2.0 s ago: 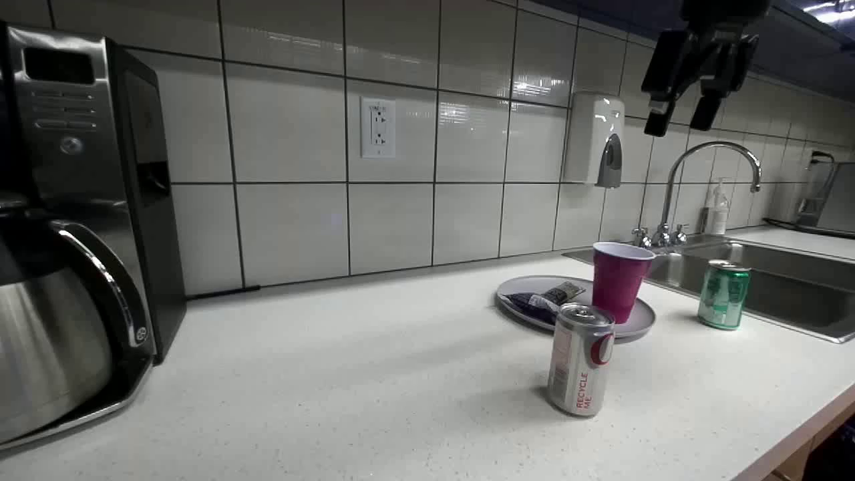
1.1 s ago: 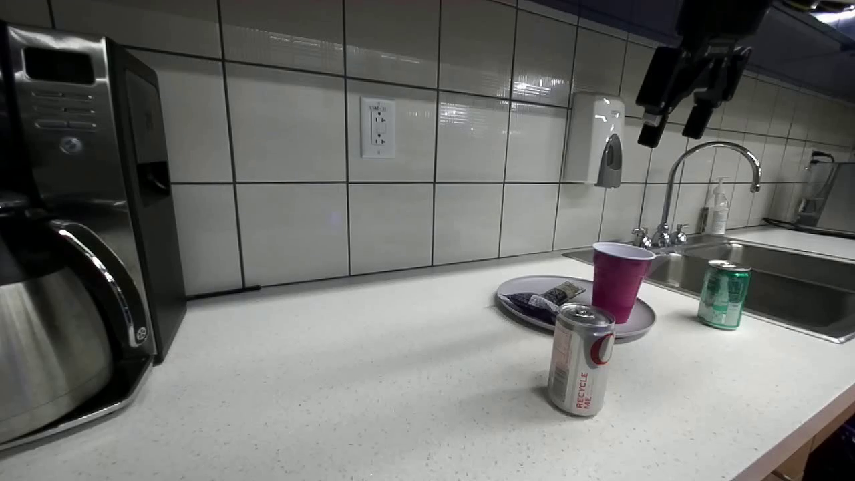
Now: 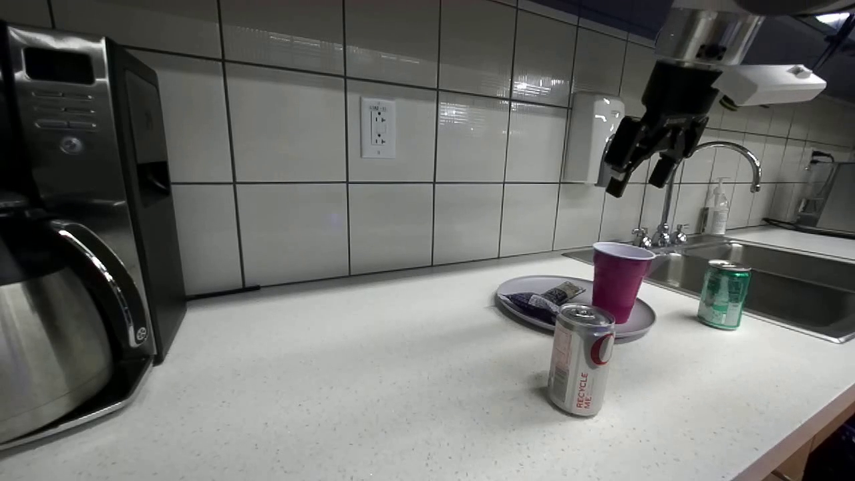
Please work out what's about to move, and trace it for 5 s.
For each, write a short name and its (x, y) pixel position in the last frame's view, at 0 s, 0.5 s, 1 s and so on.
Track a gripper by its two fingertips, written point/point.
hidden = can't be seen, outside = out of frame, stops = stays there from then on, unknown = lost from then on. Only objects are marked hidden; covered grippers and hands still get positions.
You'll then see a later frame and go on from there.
magenta plastic cup: (620, 281) (620, 281) (620, 281) (620, 281) (620, 281) (620, 281) (620, 281) (620, 282) (615, 278) (616, 256) (626, 246)
gripper: (652, 185)/(616, 195) (635, 199)/(600, 210) (621, 218)/(587, 229) (618, 231)/(583, 242) (622, 246)/(586, 256) (623, 252)/(586, 261) (618, 258)/(586, 264) (605, 265)/(595, 267) (599, 259)/(597, 259) (599, 236)/(597, 237) (610, 224)/(608, 224)

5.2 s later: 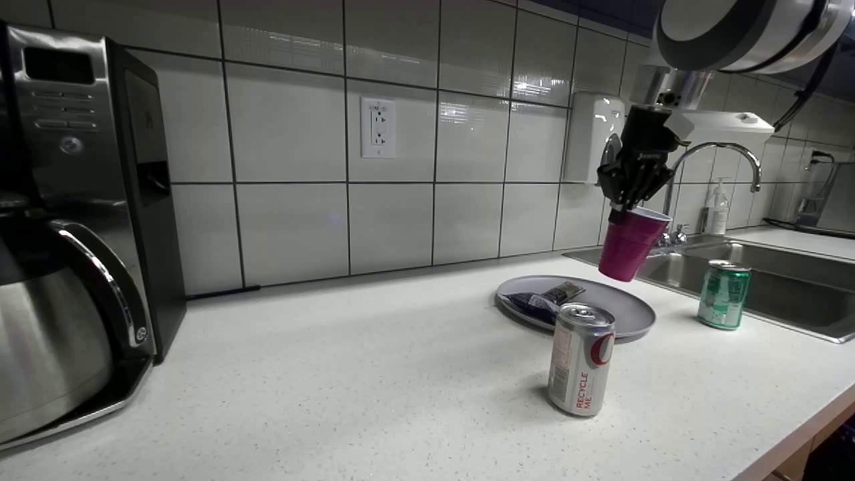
magenta plastic cup: (631, 243) (656, 241) (674, 240) (672, 243) (666, 249) (662, 256) (658, 263) stops
gripper: (617, 223)/(615, 223) (645, 222)/(643, 222) (663, 220)/(661, 221) (659, 224)/(658, 225) (653, 233)/(652, 234) (649, 242)/(648, 243) (649, 245)/(644, 247) (657, 239)/(635, 244) (654, 224)/(623, 231) (638, 214)/(606, 221) (620, 220)/(580, 224)

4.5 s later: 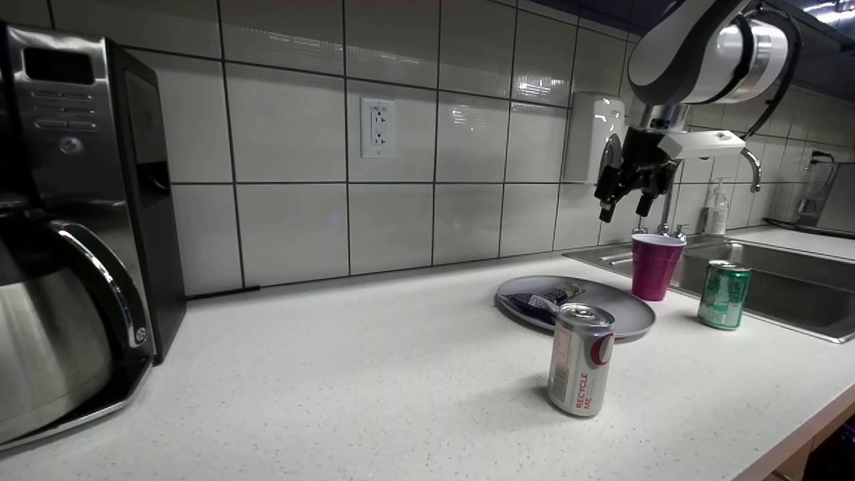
gripper: (639, 215)/(607, 222) (621, 219)/(582, 224) (609, 234)/(562, 234) (600, 244)/(551, 241) (591, 259)/(543, 255) (581, 269)/(534, 264) (578, 281)/(531, 274) (578, 288)/(531, 281) (580, 294)/(532, 287) stops

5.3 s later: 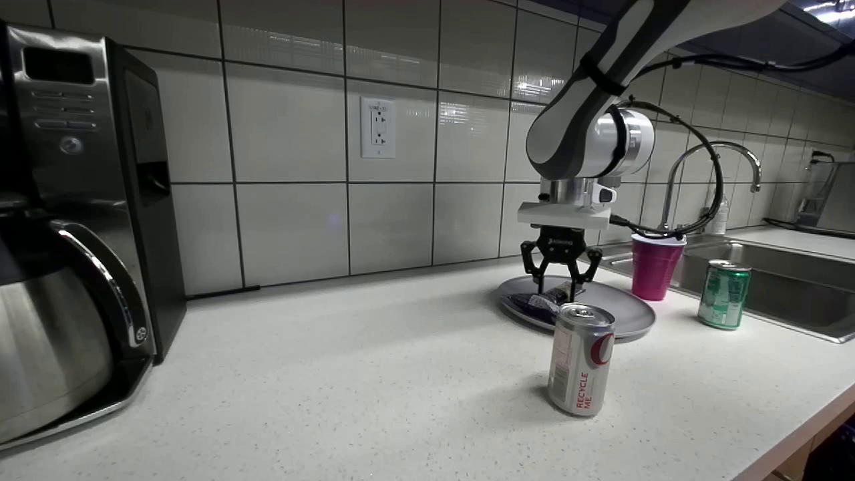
small black snack packet: (561, 293) (554, 290) (550, 278) (563, 267) (574, 257) (582, 247) (583, 247) (579, 251) (577, 254) (576, 259) (575, 265)
gripper: (572, 301)/(542, 297) (564, 300)/(547, 297) (561, 285)/(545, 282) (570, 272)/(554, 269) (584, 263)/(568, 261) (591, 253)/(575, 251) (592, 254)/(577, 252) (588, 257)/(574, 255) (585, 260)/(571, 259) (585, 262)/(571, 261) (591, 262)/(563, 259)

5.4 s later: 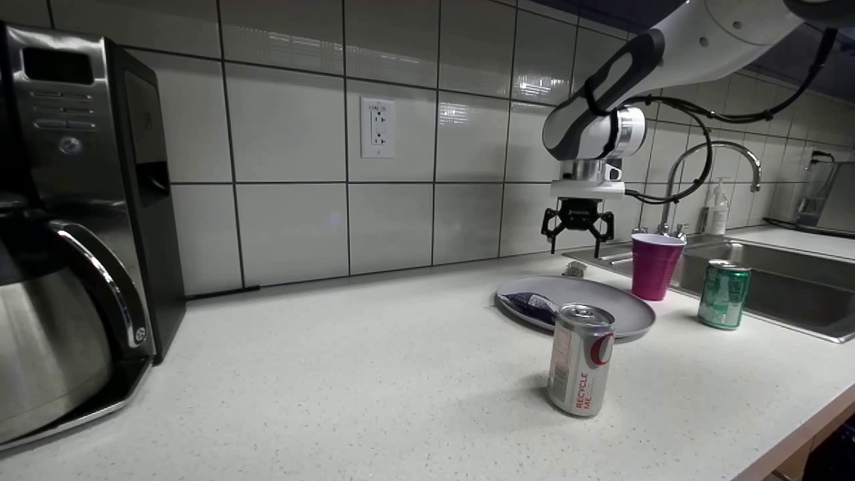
gripper: (595, 258)/(555, 255) (582, 255)/(543, 253) (575, 256)/(535, 255) (577, 259)/(536, 261) (583, 264)/(541, 269) (581, 268)/(542, 274) (578, 276)/(546, 285) (584, 284)/(561, 295) (582, 286)/(562, 297) (580, 292)/(559, 303) (575, 296)/(555, 308)

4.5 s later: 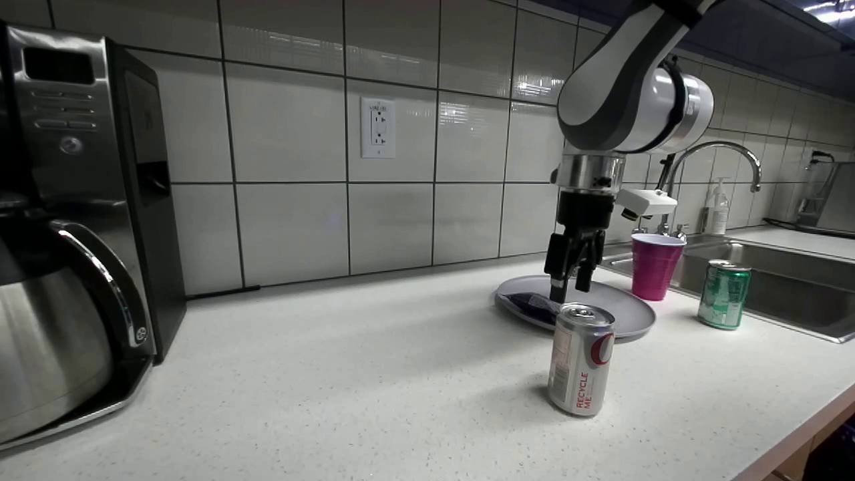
gripper: (580, 291)/(560, 303) (575, 296)/(555, 308) (571, 302)/(555, 312) (564, 307)/(560, 309) (563, 306)/(561, 307) (570, 302)/(556, 310) (573, 299)/(552, 310) (569, 300)/(549, 312) (567, 297)/(547, 308) (567, 295)/(546, 305) (579, 292)/(557, 303)

